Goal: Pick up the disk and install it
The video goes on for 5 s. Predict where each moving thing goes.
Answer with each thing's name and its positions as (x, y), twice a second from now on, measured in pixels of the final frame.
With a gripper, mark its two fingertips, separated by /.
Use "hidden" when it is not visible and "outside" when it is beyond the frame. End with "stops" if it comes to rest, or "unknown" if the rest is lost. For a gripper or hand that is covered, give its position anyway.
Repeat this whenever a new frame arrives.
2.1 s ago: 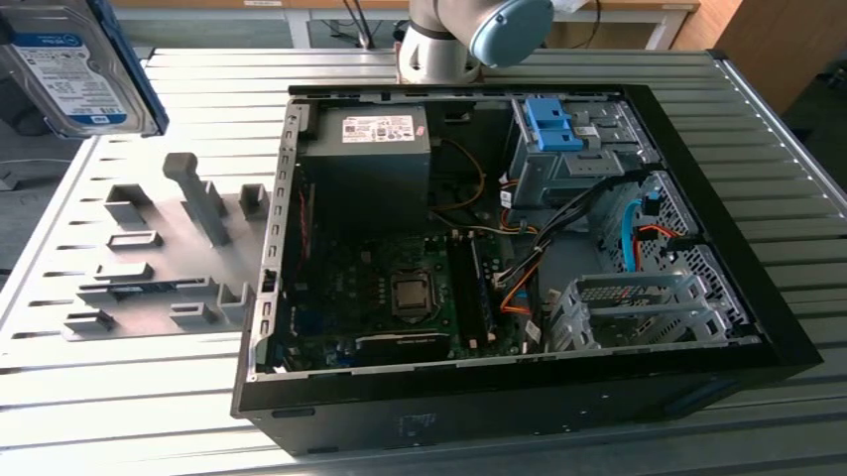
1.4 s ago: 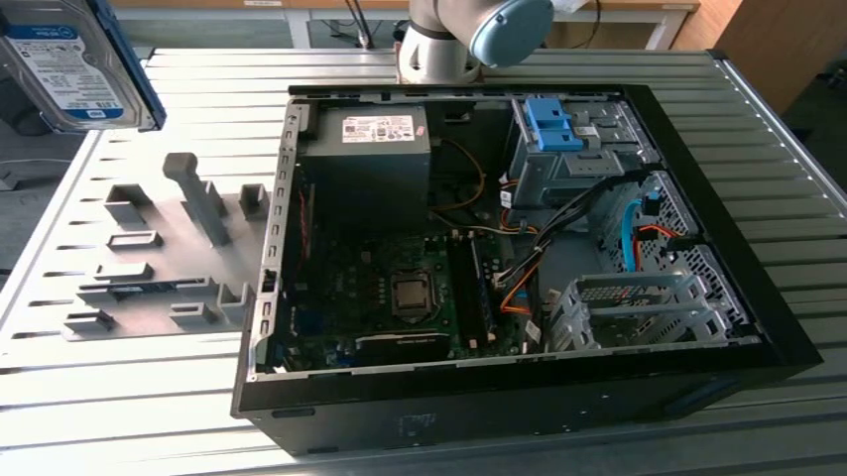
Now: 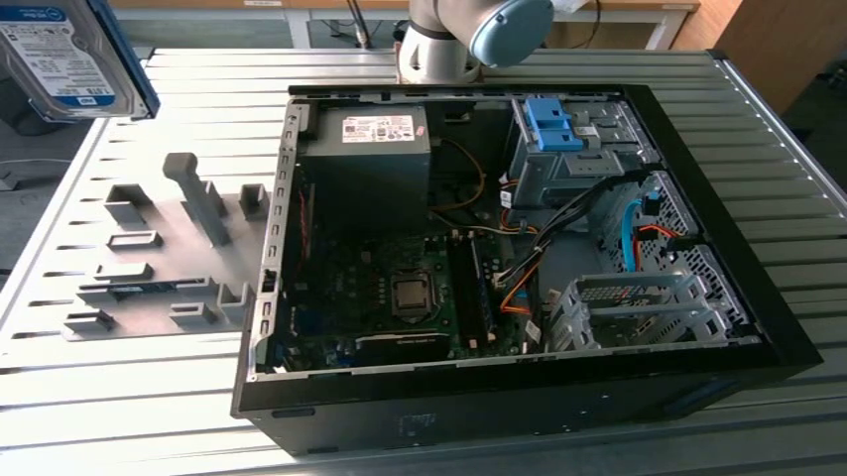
hard disk in blue caddy: (61, 46) (58, 42) (55, 37) (52, 32) (49, 26) (46, 21) (42, 16) (38, 12) (35, 8) (31, 4) (30, 3)
gripper: (8, 11)/outside (4, 5)/outside outside outside outside outside outside outside outside outside outside

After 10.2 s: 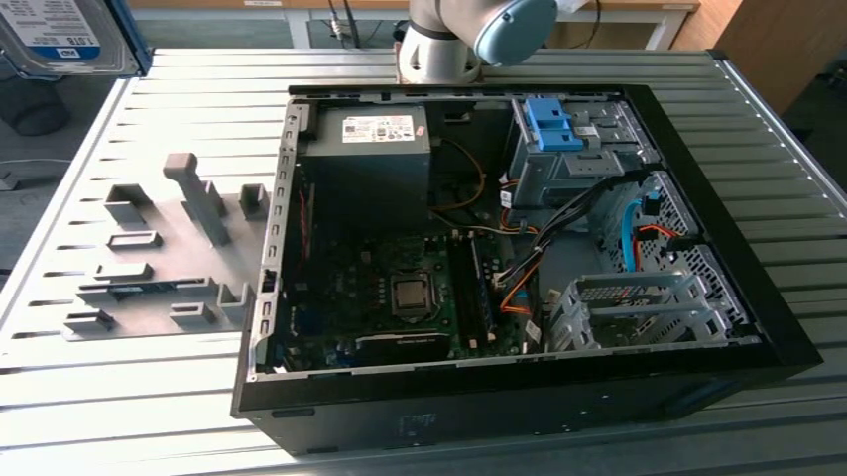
hard disk in blue caddy: (49, 7) (53, 7) (57, 7) (61, 7) (64, 7) (68, 7) (72, 7) (76, 7) (80, 7) (84, 7) (88, 7)

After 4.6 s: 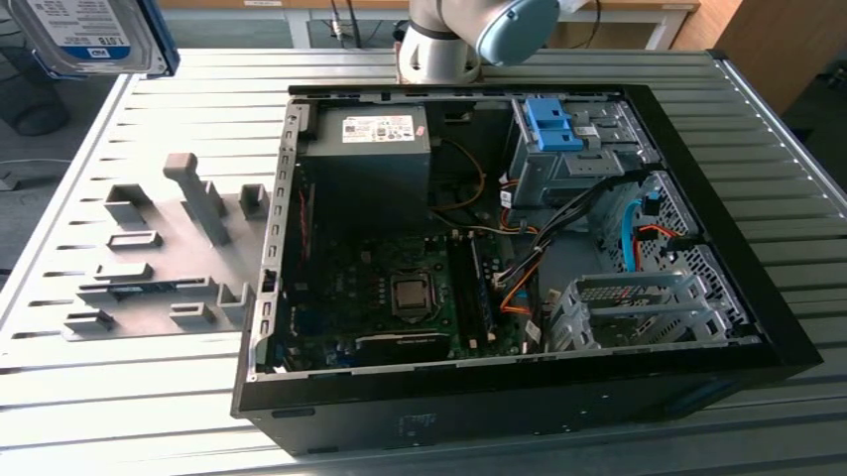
hard disk in blue caddy: (85, 7) (89, 7) (93, 7) (97, 7) (100, 7) (105, 7) (111, 7) (116, 7) (121, 7) (125, 7) (129, 7)

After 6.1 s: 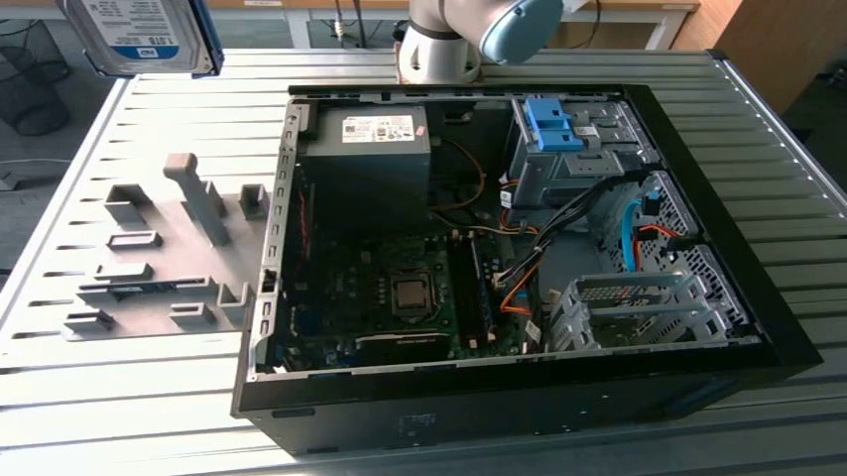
hard disk in blue caddy: (138, 7) (142, 7) (147, 7) (152, 7) (157, 7) (162, 7) (167, 7) (171, 7) (176, 7) (181, 7) (192, 7)

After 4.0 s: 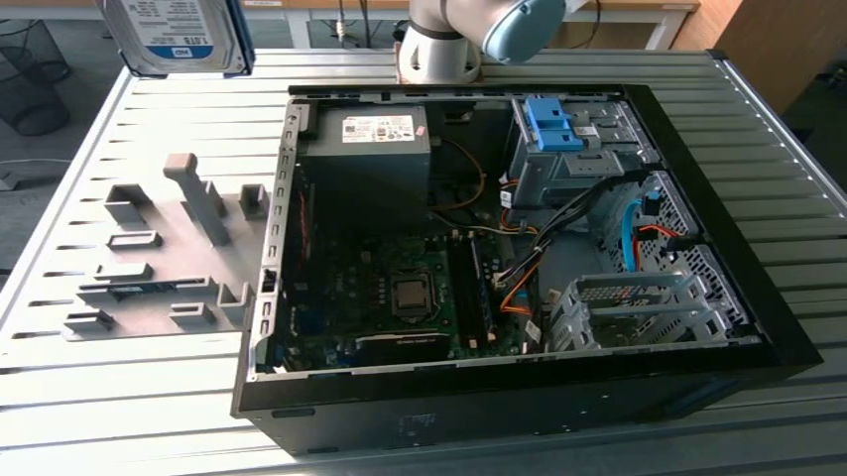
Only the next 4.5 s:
hard disk in blue caddy: (176, 7) (181, 7) (192, 7) (198, 7) (199, 9) (198, 12) stops

